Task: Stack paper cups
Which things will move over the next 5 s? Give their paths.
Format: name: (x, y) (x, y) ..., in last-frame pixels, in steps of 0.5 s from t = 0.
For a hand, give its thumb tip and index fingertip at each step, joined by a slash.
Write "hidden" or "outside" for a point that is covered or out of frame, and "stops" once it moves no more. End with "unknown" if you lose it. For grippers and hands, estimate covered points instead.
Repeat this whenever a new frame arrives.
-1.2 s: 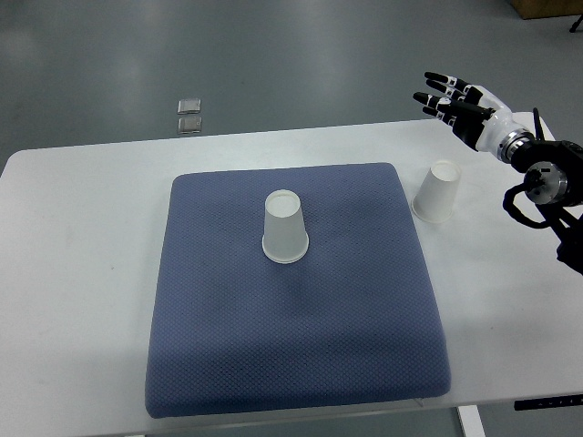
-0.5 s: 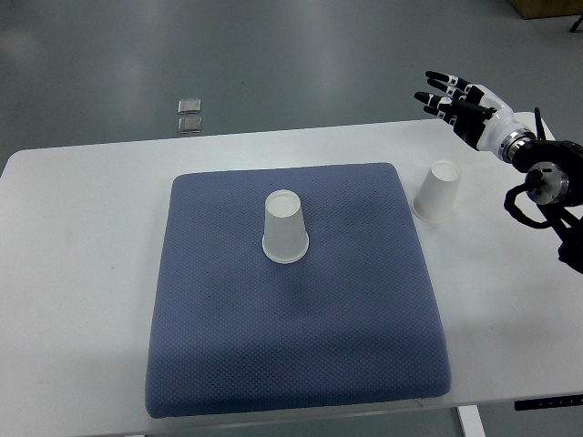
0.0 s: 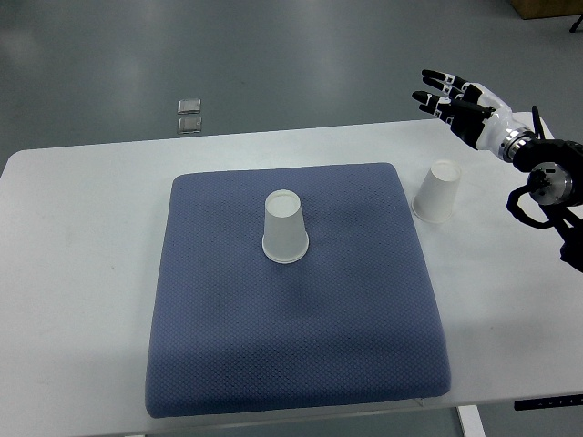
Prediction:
white paper cup: (437, 192) (437, 192) (437, 192) (437, 192) (437, 192) (437, 192) (437, 192) (437, 192) (437, 189) (415, 138) (353, 127)
five-fingered robot hand: (413, 95)/(423, 72) (415, 108)/(421, 79) (418, 121)/(419, 86) (420, 142)/(415, 102) (424, 180)/(405, 144) (436, 192)/(412, 159) (450, 195)/(423, 164) (453, 193)/(427, 164) (450, 189)/(426, 164) (431, 138)/(406, 111) (372, 123)/(340, 98)

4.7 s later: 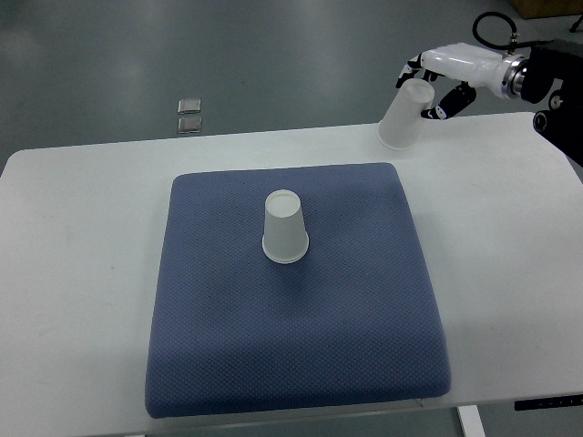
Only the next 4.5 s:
white paper cup: (405, 115) (318, 135) (267, 159) (273, 176) (281, 179) (285, 186) (287, 202) (285, 223) stops
five-fingered robot hand: (422, 115)/(397, 87) (338, 129)/(302, 105) (287, 149)/(243, 130) (290, 166)/(245, 153) (298, 170)/(253, 158) (303, 177)/(259, 166) (308, 180)/(264, 167) (315, 171)/(272, 151) (376, 111)/(369, 73) (410, 96)/(423, 69)

